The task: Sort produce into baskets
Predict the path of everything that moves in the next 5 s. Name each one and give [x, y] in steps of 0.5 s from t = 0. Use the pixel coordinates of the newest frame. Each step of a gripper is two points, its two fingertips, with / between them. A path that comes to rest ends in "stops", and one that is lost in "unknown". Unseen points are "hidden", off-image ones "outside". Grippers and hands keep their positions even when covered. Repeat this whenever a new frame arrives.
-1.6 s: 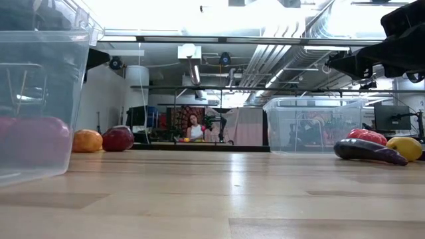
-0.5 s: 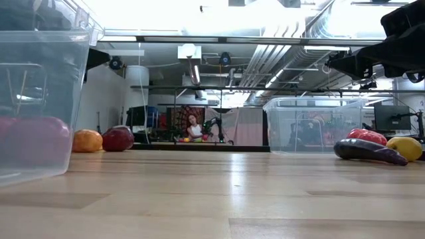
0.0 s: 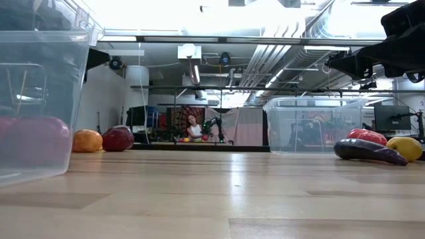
robot's left gripper: [111, 59]/[111, 59] [111, 59]/[111, 59] [111, 59]/[111, 59] [111, 59]/[111, 59] [111, 59]/[111, 59] [111, 59]/[111, 59] [111, 59]/[111, 59] [107, 14]/[107, 14] [155, 29]/[155, 29] [130, 76]/[134, 71] [83, 97]/[86, 93]

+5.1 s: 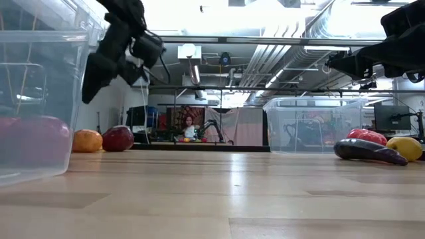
orange fruit: [87, 141] [87, 141] [87, 141] [87, 141] [86, 140] [102, 126] [146, 93] [190, 60] [228, 55] [266, 57] [295, 68]
robot's left gripper: [84, 102]/[83, 101] [98, 113]/[87, 115] [94, 127]/[81, 130] [98, 127]/[84, 130] [96, 129]/[84, 132] [72, 140]/[55, 143] [85, 126]/[78, 129] [178, 71]/[184, 65] [268, 53]/[278, 44] [290, 71]/[303, 63] [293, 67]/[307, 59]

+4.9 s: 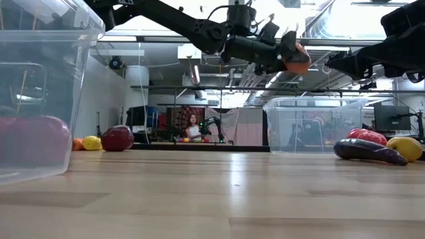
orange fruit: [296, 58] [291, 105] [289, 142] stops
clear plastic bin: [41, 96] [41, 96] [41, 96] [41, 96] [41, 96] [42, 97] [45, 97] [46, 98] stops
robot's left gripper: [294, 67]/[307, 59] [286, 72]/[303, 62] [276, 38]/[284, 10] [210, 18]/outside [118, 80]/[137, 80] [115, 110]/[123, 112] [111, 115]/[114, 120] [111, 98]/[118, 99] [111, 114]/[106, 123] [114, 126]/[110, 137] [116, 139]/[112, 150]

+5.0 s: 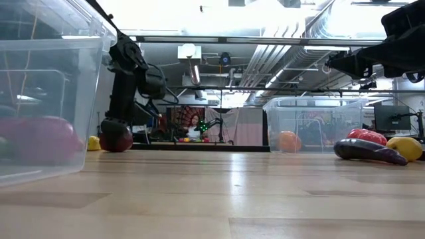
dark red apple: [116, 139] [111, 139] [108, 53] [106, 1] hidden [3, 117] stops
robot's left gripper: [116, 139]/[112, 150] [108, 141]/[106, 148] [147, 84]/[156, 71] outside outside outside [178, 19]/outside [124, 86]/[146, 73] [134, 79]/[152, 70] [88, 99]/[114, 100] [87, 108]/[114, 114]
robot's right gripper: [359, 55]/[330, 65] [359, 54]/[330, 65] [359, 55]/[330, 65] [359, 55]/[330, 65] [359, 54]/[330, 65] [359, 54]/[330, 65] [359, 54]/[330, 64] outside/[334, 17] outside/[323, 26] [256, 10]/[261, 38] [240, 9]/[250, 32]

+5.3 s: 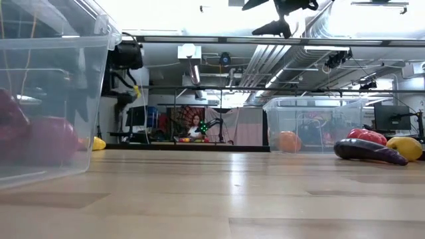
yellow corn cob: [93, 143] [93, 143] [96, 143] [100, 141] [108, 133] [171, 80] [217, 46] [220, 31] hidden hidden hidden
robot's left gripper: [88, 121]/[117, 124] [88, 134]/[112, 138] [91, 140]/[114, 143] [94, 144]/[109, 145] [106, 133]/[115, 134] [169, 74]/[176, 67] [220, 60]/[225, 54] [210, 38]/[213, 33] [169, 31]/[169, 21] outside outside
robot's right gripper: [243, 9]/[252, 31] [243, 9]/[253, 32] [243, 8]/[253, 32] [242, 8]/[252, 31] outside/[259, 14] outside outside outside outside/[284, 5] outside/[291, 14] outside/[287, 0]

